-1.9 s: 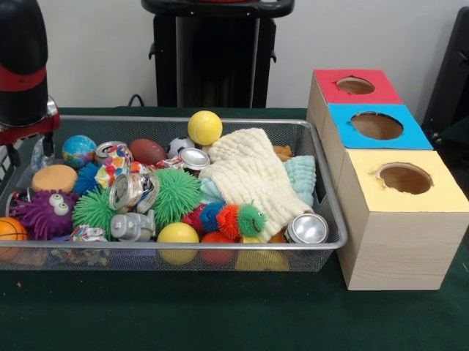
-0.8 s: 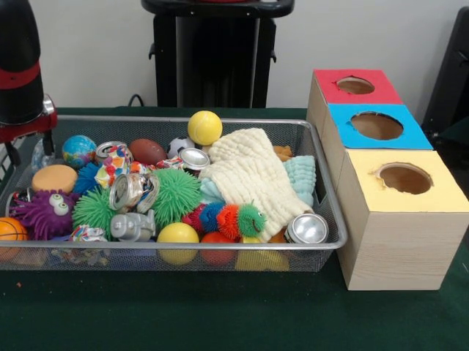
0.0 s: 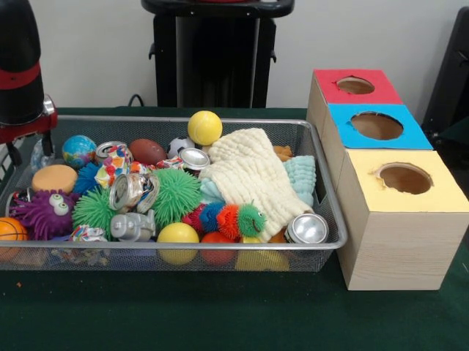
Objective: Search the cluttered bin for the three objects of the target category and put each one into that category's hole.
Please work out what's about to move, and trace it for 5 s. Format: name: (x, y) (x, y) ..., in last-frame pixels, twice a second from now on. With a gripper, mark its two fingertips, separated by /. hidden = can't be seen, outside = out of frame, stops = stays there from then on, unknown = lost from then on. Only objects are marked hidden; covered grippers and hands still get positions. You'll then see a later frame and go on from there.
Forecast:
crushed clear plastic bottle with blue label: (42, 159) (42, 158) (44, 154) (38, 138) (19, 104) (8, 78) (29, 59) (96, 45) (184, 50) (271, 79) (285, 90)
gripper: (39, 159)/(22, 165) (34, 162)/(34, 162) (35, 162)/(35, 162) (38, 128)/(37, 128) (6, 79)/(6, 79) outside (19, 21)/(19, 21) (92, 2)/(91, 2) (199, 11)/(198, 11) (287, 47)/(286, 47) (294, 59)/(294, 59)

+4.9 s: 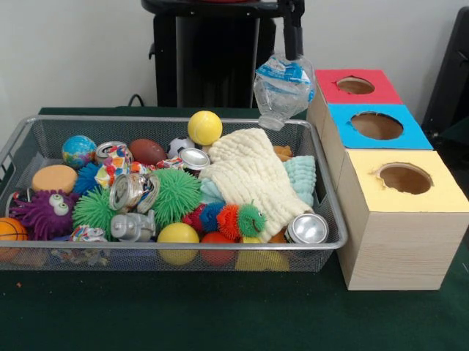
crushed clear plastic bottle with blue label: (284, 90) (295, 90) (305, 87) (302, 83) (312, 78) (339, 73) (357, 78) (387, 90) (390, 100) (373, 108) (369, 110)
gripper: (297, 58)/(297, 58) (288, 62)/(288, 62) (322, 54)/(321, 54) (304, 50)/(304, 50) (312, 52)/(312, 52) (342, 43)/(342, 43) (355, 47)/(355, 47) (392, 58)/(392, 58) (397, 67)/(397, 67) (372, 81)/(372, 81) (373, 82)/(373, 82)

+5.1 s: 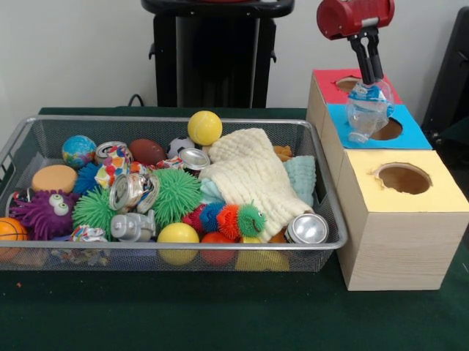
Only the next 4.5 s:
crushed clear plastic bottle with blue label: (370, 110) (374, 111) (374, 111) (380, 107) (385, 98) (374, 93) (368, 92) (366, 96) hidden hidden
gripper: (374, 82)/(374, 82) (382, 83)/(382, 83) (383, 83)/(383, 83) (383, 80)/(383, 80) (385, 71)/(385, 71) (376, 66)/(376, 66) (364, 66)/(364, 66) (358, 69)/(358, 69) (357, 80)/(357, 80) (355, 87)/(355, 87)

